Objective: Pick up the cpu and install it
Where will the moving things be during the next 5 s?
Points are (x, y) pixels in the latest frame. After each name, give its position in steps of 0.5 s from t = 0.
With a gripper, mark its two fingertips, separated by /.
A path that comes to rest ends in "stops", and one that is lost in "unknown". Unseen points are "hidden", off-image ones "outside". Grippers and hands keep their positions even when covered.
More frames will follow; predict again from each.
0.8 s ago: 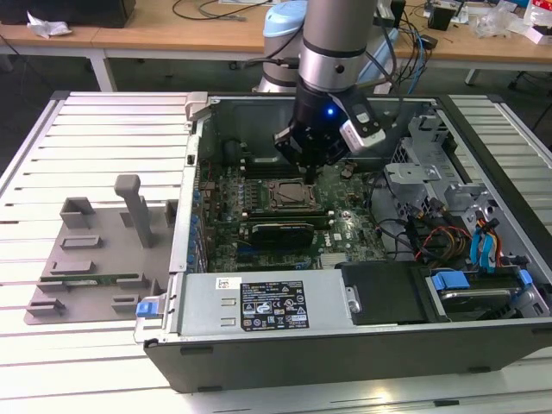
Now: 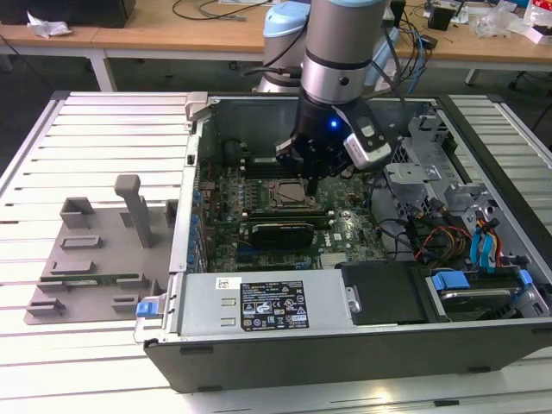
gripper: (309, 198)/(309, 198) (309, 196)/(308, 196) (308, 188)/(307, 188) (308, 190)/(308, 190) (308, 201)/(307, 201) (293, 204)/(292, 204) (283, 207)/(283, 207) (277, 210)/(277, 210) (268, 213)/(267, 213) (266, 212)/(266, 212) (270, 207)/(270, 207)

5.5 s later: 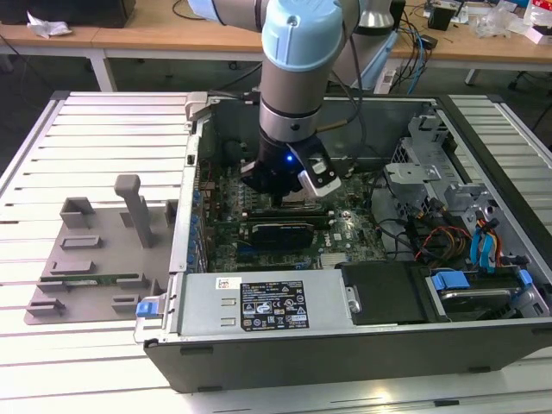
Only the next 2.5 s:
gripper: (278, 206)/(277, 206) (286, 205)/(285, 205) (288, 206)/(288, 206) (291, 199)/(291, 199) (294, 192)/(294, 192) (299, 187)/(298, 187)

